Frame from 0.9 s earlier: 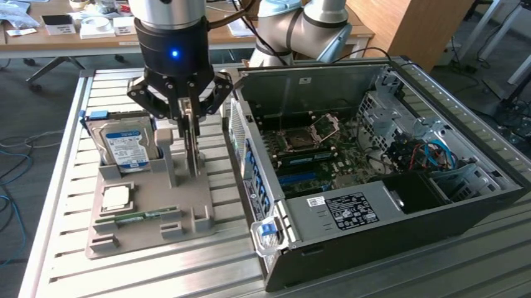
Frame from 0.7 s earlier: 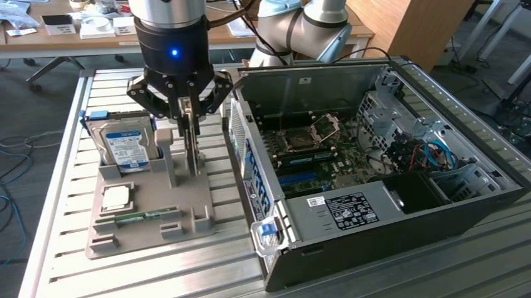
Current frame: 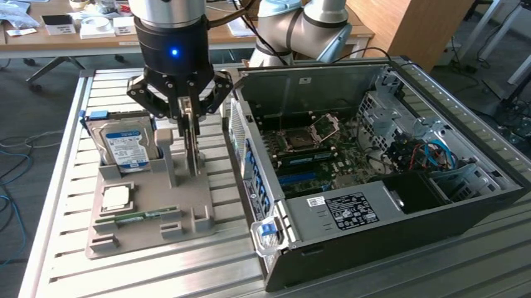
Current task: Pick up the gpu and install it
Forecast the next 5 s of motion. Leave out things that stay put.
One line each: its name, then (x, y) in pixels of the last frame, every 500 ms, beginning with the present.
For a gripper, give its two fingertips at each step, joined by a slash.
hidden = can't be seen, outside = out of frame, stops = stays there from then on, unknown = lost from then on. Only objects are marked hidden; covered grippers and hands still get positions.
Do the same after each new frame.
slim graphics card: (190, 137) (189, 133) (189, 130) (188, 126) (188, 122) (187, 118) (187, 118) (187, 118) (187, 118) (187, 115) (187, 112)
gripper: (195, 132)/(184, 133) (195, 130)/(183, 131) (195, 127)/(183, 128) (194, 123)/(182, 124) (194, 120)/(182, 121) (193, 114)/(181, 115) (193, 114)/(181, 115) (193, 114)/(181, 115) (193, 114)/(181, 115) (193, 110)/(181, 111) (193, 107)/(180, 108)

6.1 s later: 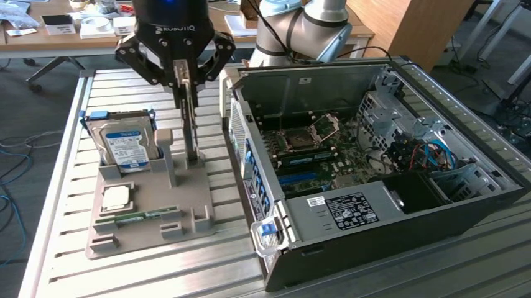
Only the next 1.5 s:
slim graphics card: (187, 107) (193, 106) (200, 106) (204, 105)
gripper: (193, 105)/(180, 106) (198, 104)/(185, 105) (204, 104)/(192, 104) (212, 103)/(200, 104)

